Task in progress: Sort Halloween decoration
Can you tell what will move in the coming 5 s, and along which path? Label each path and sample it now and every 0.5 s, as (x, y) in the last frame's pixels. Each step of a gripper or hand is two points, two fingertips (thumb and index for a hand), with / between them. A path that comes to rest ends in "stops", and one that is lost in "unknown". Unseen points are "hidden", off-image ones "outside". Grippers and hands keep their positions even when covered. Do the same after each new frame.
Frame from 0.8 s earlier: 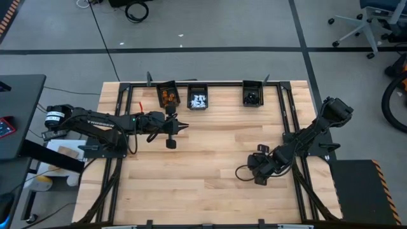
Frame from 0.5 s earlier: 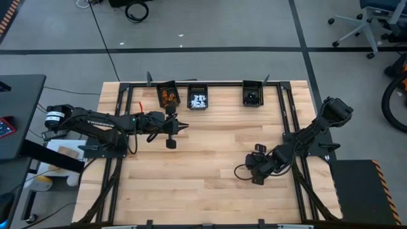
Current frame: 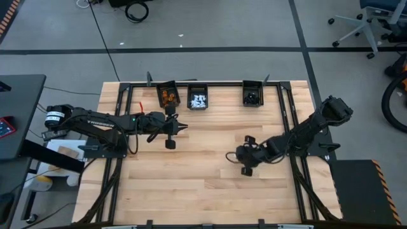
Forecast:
small white ghost decoration: hidden hidden (206, 113) (199, 106) (195, 102) stops
robot's left gripper: (187, 126)/(187, 126) (186, 127)/(186, 127) (185, 129)/(185, 129) (181, 131)/(181, 131) (182, 131)/(182, 131) (186, 119)/(186, 119) (185, 94)/(185, 94) (172, 81)/(172, 81) (154, 85)/(154, 85) (140, 88)/(140, 88) (138, 94)/(138, 94)
robot's right gripper: (237, 158)/(237, 155) (221, 137)/(221, 134) (207, 115)/(208, 112) (198, 102)/(198, 99) (199, 103)/(200, 101) (195, 101)/(196, 96) (194, 76)/(196, 71) (216, 76)/(217, 72) (241, 82)/(241, 80) (256, 78)/(256, 77) (264, 82)/(264, 81)

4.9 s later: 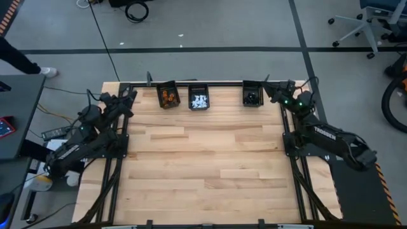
hand on the right: outside outside (34, 34)/(31, 39) (72, 21)/(69, 26) (120, 6)/(116, 10) (202, 4)/(197, 8) outside outside outside outside outside
robot's left gripper: (137, 92)/(137, 92) (148, 103)/(148, 103) (151, 105)/(151, 105) stops
robot's right gripper: (261, 81)/(262, 81) (265, 83)/(265, 83) (262, 88)/(262, 89) (260, 92)/(263, 91) stops

